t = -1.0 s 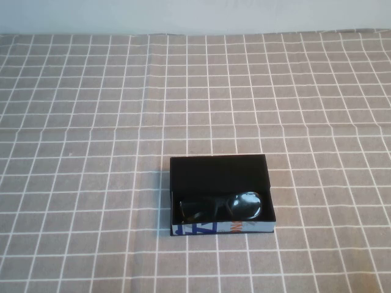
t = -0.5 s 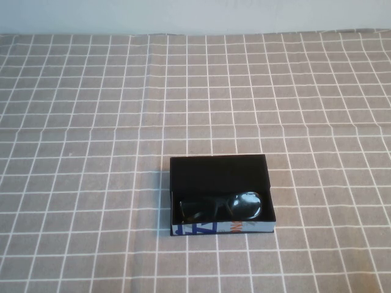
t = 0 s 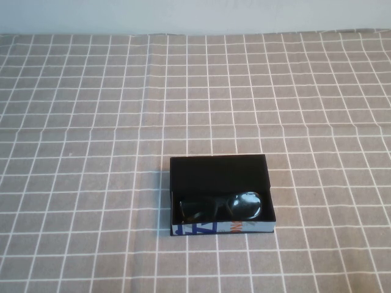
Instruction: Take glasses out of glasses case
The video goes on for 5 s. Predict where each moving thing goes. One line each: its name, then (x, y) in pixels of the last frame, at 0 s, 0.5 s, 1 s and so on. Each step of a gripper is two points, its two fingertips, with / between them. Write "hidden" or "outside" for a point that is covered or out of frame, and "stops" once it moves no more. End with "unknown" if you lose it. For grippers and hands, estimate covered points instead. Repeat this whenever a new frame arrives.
black-framed glasses: (221, 207) (221, 207) (221, 207) (221, 208) (222, 211) (222, 214) (222, 214) (225, 208) (249, 187) (322, 171) (329, 213)
robot's right gripper: outside outside outside (388, 127)/(388, 127) (271, 153)/(271, 153) (233, 203)/(234, 195) (223, 208)/(225, 192) (222, 217)/(224, 202) (232, 194)/(233, 190) (331, 152)/(336, 152) (326, 210)/(331, 211)

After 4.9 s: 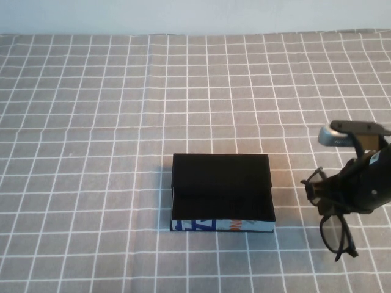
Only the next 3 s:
black-framed glasses: (330, 214) (324, 211) (319, 211) stops
robot's right gripper: (328, 207)/(333, 207) (323, 205)/(327, 205) (317, 202)/(332, 203) (347, 140)/(364, 140) outside outside outside

